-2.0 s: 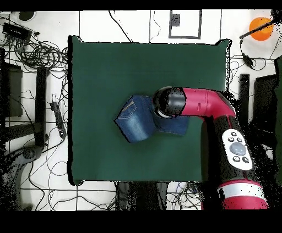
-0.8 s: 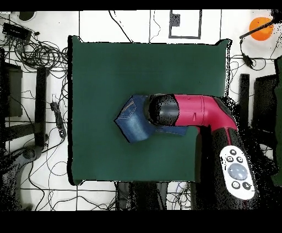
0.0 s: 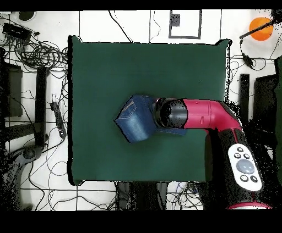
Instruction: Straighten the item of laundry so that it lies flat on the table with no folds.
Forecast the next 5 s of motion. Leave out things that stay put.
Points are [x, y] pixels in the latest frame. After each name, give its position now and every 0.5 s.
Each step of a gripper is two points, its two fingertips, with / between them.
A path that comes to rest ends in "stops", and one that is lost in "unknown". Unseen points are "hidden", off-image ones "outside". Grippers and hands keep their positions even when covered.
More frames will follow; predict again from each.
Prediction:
gripper: [166, 105]/[175, 109] [169, 107]/[178, 110] [167, 112]/[176, 115] [166, 112]/[175, 115] [166, 112]/[175, 115] [166, 113]/[175, 115] [165, 113]/[174, 115] [164, 113]/[172, 115] [158, 113]/[167, 115] [152, 112]/[161, 113] [152, 110]/[161, 112]

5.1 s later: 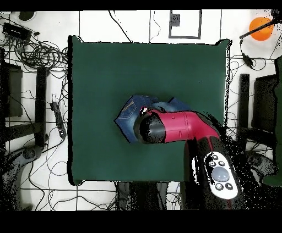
gripper: [152, 110]/[161, 112] [152, 110]/[161, 113] [153, 106]/[162, 108] [153, 103]/[162, 106] [148, 107]/[157, 110] [144, 111]/[153, 113] [144, 113]/[153, 115] [145, 111]/[154, 114] [142, 109]/[150, 111] [138, 112]/[146, 114] [137, 113]/[146, 115]

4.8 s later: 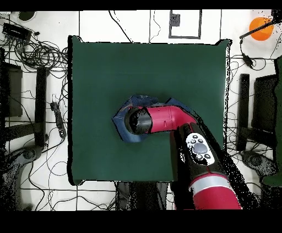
gripper: [137, 113]/[146, 115] [137, 113]/[146, 115] [137, 113]/[146, 115] [138, 113]/[146, 115] [138, 113]/[146, 115] [142, 114]/[142, 114] [142, 114]/[142, 114] [142, 114]/[142, 114] [143, 114]/[143, 114] [144, 117]/[144, 117] [146, 117]/[146, 117]

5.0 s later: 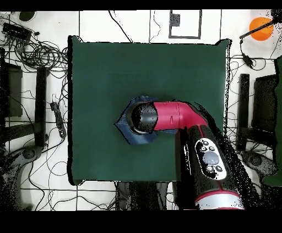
blue denim jeans: [149, 119] [149, 119] [149, 119] [143, 115] [135, 110] [133, 109] [131, 108] [128, 107] [124, 106] [124, 104] [124, 103]
gripper: [146, 117]/[146, 117] [146, 118]/[146, 118] [144, 115]/[144, 115] [131, 106]/[131, 106] [120, 102]/[120, 102] [119, 101]/[119, 101] [118, 100]/[118, 100] [111, 100]/[111, 100] [106, 98]/[106, 98] [107, 97]/[107, 97] [112, 96]/[112, 96]

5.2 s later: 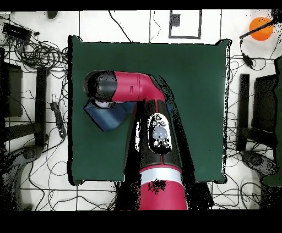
gripper: [112, 96]/[112, 96] [112, 96]/[112, 96] [113, 96]/[115, 97] [111, 94]/[120, 98] [114, 95]/[122, 98] [126, 91]/[135, 95] [142, 90]/[151, 95] [145, 83]/[154, 88] [150, 81]/[159, 86] [163, 85]/[171, 90] [164, 84]/[173, 89]

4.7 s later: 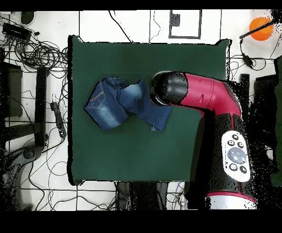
gripper: [165, 84]/[173, 89] [164, 86]/[173, 91] [164, 85]/[172, 90] [164, 83]/[172, 88] [161, 86]/[170, 90] [158, 94]/[166, 98] [159, 100]/[166, 104] [165, 97]/[173, 101] [159, 97]/[167, 102] [157, 100]/[165, 104] [162, 105]/[170, 109]

